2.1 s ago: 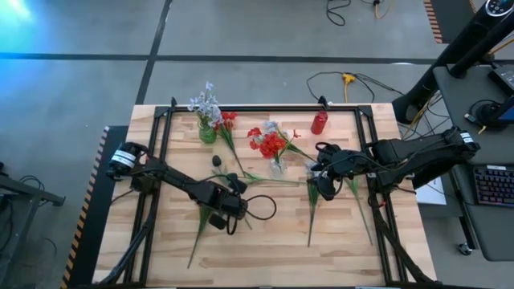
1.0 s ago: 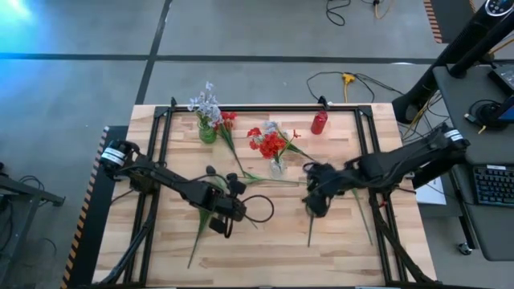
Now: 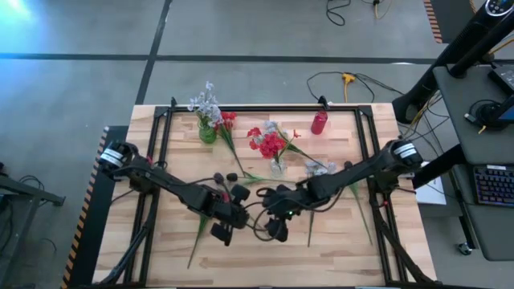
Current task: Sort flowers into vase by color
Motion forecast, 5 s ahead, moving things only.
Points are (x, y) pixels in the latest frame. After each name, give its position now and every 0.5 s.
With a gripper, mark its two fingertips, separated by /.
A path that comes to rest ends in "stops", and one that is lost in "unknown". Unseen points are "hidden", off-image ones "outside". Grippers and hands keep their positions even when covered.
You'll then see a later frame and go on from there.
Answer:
black tulip: (239, 202) (239, 202) (239, 202) (239, 202) (239, 202) (238, 202) (237, 201) (236, 198) (240, 194) (259, 168) (287, 112)
red flower bunch: (206, 214) (206, 214) (206, 214) (206, 214) (206, 214) (205, 215) (201, 222) stops
robot's left gripper: (243, 215)/(243, 215) (233, 213)/(233, 213) (226, 199)/(226, 199) (217, 178)/(217, 178) (215, 176)/(215, 176) (215, 175)/(215, 175) (215, 175)/(215, 175) (214, 170)/(214, 170) (208, 161)/(208, 161) stops
robot's right gripper: (264, 226)/(267, 215) (254, 219)/(255, 207) (239, 215)/(242, 203) (235, 205)/(239, 194) (232, 208)/(236, 197) (236, 204)/(237, 200) (237, 202)/(237, 201) (237, 200)/(237, 199) (247, 198)/(247, 198) (263, 174)/(263, 174) (289, 112)/(289, 111)

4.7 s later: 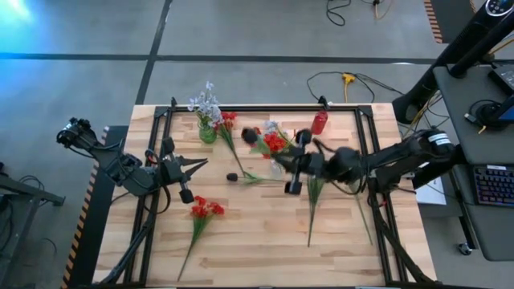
black tulip: (269, 153) (300, 85) (315, 66) (318, 65) (317, 66) (315, 69) stops
robot's right gripper: (272, 151)/(272, 150) (302, 89)/(302, 89) (315, 70)/(315, 70) (317, 70)/(317, 70) (315, 71)/(315, 71) (314, 74)/(314, 74) (313, 75)/(314, 75) (311, 77)/(314, 75) (312, 74)/(318, 71) (311, 73)/(318, 70) (311, 74)/(323, 70)

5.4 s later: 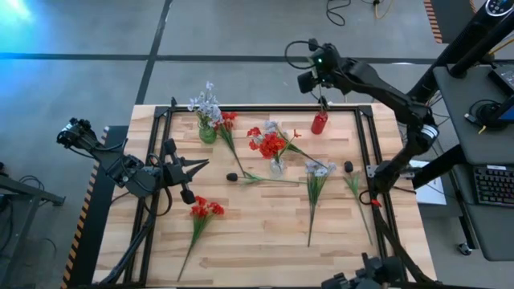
black tulip: (317, 72) (317, 72) (317, 72) (317, 72) (318, 72) (317, 71) (328, 75) (331, 83) (328, 88) (328, 90) (324, 96)
robot's right gripper: (308, 77)/(322, 72) (311, 76)/(324, 71) (311, 75)/(321, 71) (314, 74)/(318, 72) (316, 73)/(317, 72) (315, 72)/(317, 71) (327, 76)/(329, 75) (328, 82)/(329, 81) (327, 85)/(328, 85) (326, 88)/(328, 87) (323, 90)/(332, 87)

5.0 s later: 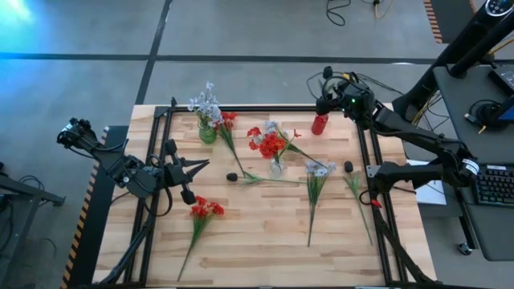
robot's left gripper: (209, 161)/(209, 161) (209, 162)/(209, 162) (219, 179)/(219, 179) (223, 202)/(223, 202) (214, 211)/(214, 211) (211, 210)/(211, 210) (200, 213)/(204, 217) (192, 232)/(200, 236) (190, 233)/(200, 240) (189, 233)/(198, 239) (195, 237)/(196, 238)
robot's right gripper: (323, 90)/(332, 87) (327, 93)/(339, 90) (329, 100)/(340, 96) (327, 111)/(337, 106) (324, 115)/(334, 108) stops

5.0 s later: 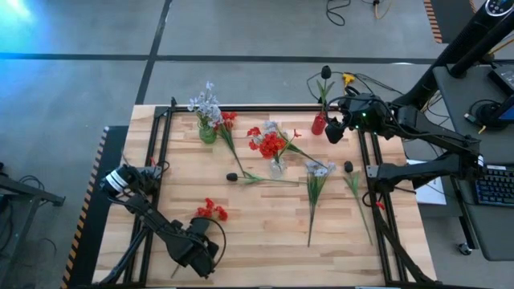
red flower bunch: (202, 226) (206, 230) (216, 233) (226, 232) (232, 231) (246, 231) (266, 239) (272, 243) (262, 230) (256, 216) (256, 211)
robot's left gripper: (195, 237)/(196, 238) (202, 240)/(202, 240) (213, 240)/(213, 240) (228, 232)/(228, 232) (233, 223)/(233, 223) (242, 215)/(242, 215) (261, 236)/(261, 237) (273, 235)/(273, 235) (264, 220)/(264, 220) (260, 208)/(260, 208) (261, 207)/(261, 207)
robot's right gripper: (324, 118)/(333, 109) (321, 124)/(329, 114) (316, 129)/(323, 118) (312, 148)/(316, 135) (312, 167)/(313, 151) (312, 167)/(313, 151) (312, 167)/(313, 151) (312, 175)/(312, 159) (303, 190)/(301, 172) (289, 208)/(286, 191) (269, 213)/(267, 196)

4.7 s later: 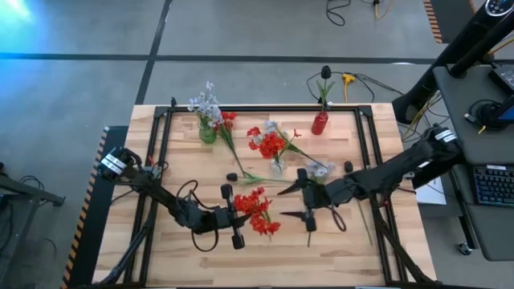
red flower bunch: (255, 212) (256, 210) (258, 208) (260, 207) (260, 206) (260, 206) (261, 202) (263, 187) (273, 169) (279, 152) (282, 138)
robot's left gripper: (261, 208)/(261, 208) (261, 206)/(261, 206) (264, 203)/(264, 203) (264, 203)/(264, 203) (264, 203)/(264, 204) (264, 203)/(264, 204) (263, 200)/(263, 203) (253, 194)/(258, 208) (257, 211)/(258, 223) (248, 204)/(248, 210) (229, 185)/(229, 189)
robot's right gripper: (279, 213)/(277, 195) (266, 211)/(265, 195) (260, 214)/(259, 198) (261, 213)/(259, 199) (261, 212)/(260, 201) (260, 208)/(260, 203) (260, 204)/(260, 204) (267, 191)/(267, 191) (277, 172)/(277, 171) (276, 163)/(276, 162) (282, 151)/(282, 151)

